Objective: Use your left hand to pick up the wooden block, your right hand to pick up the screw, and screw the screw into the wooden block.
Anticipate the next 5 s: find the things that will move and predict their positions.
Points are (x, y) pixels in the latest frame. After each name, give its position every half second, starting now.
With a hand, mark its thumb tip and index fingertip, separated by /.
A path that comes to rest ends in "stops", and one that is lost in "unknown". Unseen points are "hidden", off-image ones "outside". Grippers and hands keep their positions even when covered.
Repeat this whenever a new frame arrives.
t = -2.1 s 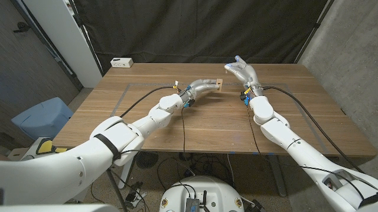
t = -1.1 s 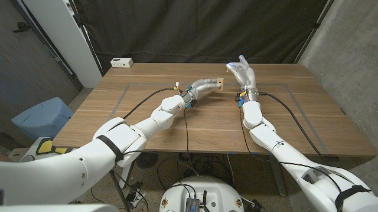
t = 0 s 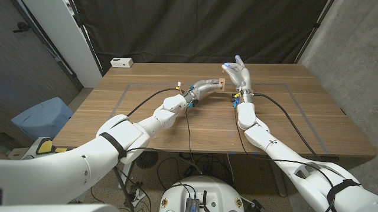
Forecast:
red-headed screw: (223, 69) (222, 71) (222, 72) (222, 74) (223, 74) stops
right hand: (223, 67)/(224, 65) (221, 68)/(223, 67) (221, 70)/(223, 68) (222, 71)/(224, 69) (222, 71)/(224, 70) (223, 72)/(224, 70) stops

